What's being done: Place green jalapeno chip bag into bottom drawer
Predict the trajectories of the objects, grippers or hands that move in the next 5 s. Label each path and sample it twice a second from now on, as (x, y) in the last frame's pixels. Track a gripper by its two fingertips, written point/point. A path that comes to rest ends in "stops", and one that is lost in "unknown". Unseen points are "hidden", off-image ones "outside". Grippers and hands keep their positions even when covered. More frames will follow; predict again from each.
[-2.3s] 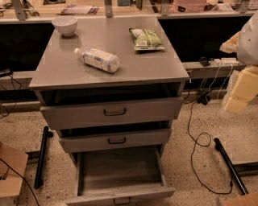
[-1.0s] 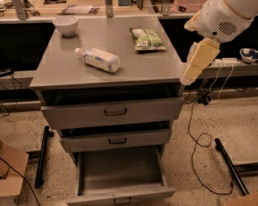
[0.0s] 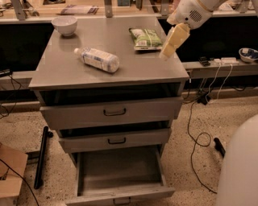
green jalapeno chip bag: (146, 39) (146, 39) (146, 39) (146, 39) (146, 39) (146, 39) (147, 39) (146, 38) (143, 39) (139, 39) (132, 38)
robot gripper: (162, 58)/(168, 21) (160, 58)/(168, 22) (154, 57)/(167, 25) (148, 55)/(165, 26) (142, 53)/(161, 27) (138, 52)/(156, 30) (135, 52)/(154, 33) (136, 52)/(151, 36) (137, 50)/(146, 39) (136, 45)/(141, 39) (132, 38)/(135, 33)

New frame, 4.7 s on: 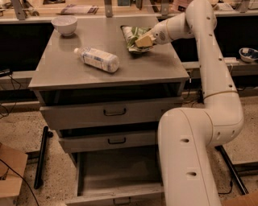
green jalapeno chip bag: (138, 39) (129, 37) (128, 36) (134, 34) (131, 34) (131, 35) (130, 35) (130, 30) (127, 31) (127, 34) (129, 40)
robot gripper: (136, 43)/(139, 39) (131, 35)/(133, 30) (131, 30)/(133, 25) (137, 28)/(139, 23) (134, 28)/(136, 23) (133, 28)/(134, 23) (132, 29)/(133, 24) (133, 23)/(134, 18) (130, 23)/(131, 19) (129, 27)/(131, 22) (131, 32)/(133, 27)

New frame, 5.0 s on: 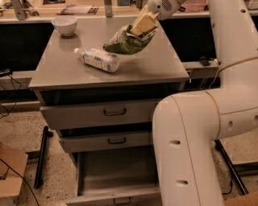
green jalapeno chip bag: (129, 40) (131, 39) (131, 41) (133, 45) (137, 54) (139, 61) (136, 79) (137, 114) (137, 130) (135, 133) (134, 143)
robot gripper: (131, 32)/(133, 27) (133, 31)/(134, 26) (134, 33)/(135, 28) (136, 37)/(137, 31) (139, 45)/(141, 39) (142, 51)/(144, 45) (140, 70)/(142, 64) (142, 107)/(144, 102) (141, 124)/(143, 119) (139, 128)/(141, 123) (138, 137)/(140, 133)

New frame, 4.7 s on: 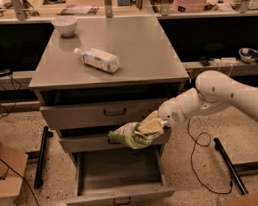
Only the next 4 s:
green jalapeno chip bag: (134, 136) (135, 146) (138, 152) (140, 151) (141, 157) (140, 165) (140, 173) (139, 175) (137, 176)
robot gripper: (138, 130)/(140, 125) (139, 141)/(141, 137) (142, 148)/(144, 144) (144, 148)/(146, 144) (144, 154)/(146, 150) (142, 162)/(144, 159) (141, 169)/(144, 166) (139, 172)/(141, 169) (136, 174)/(138, 171)

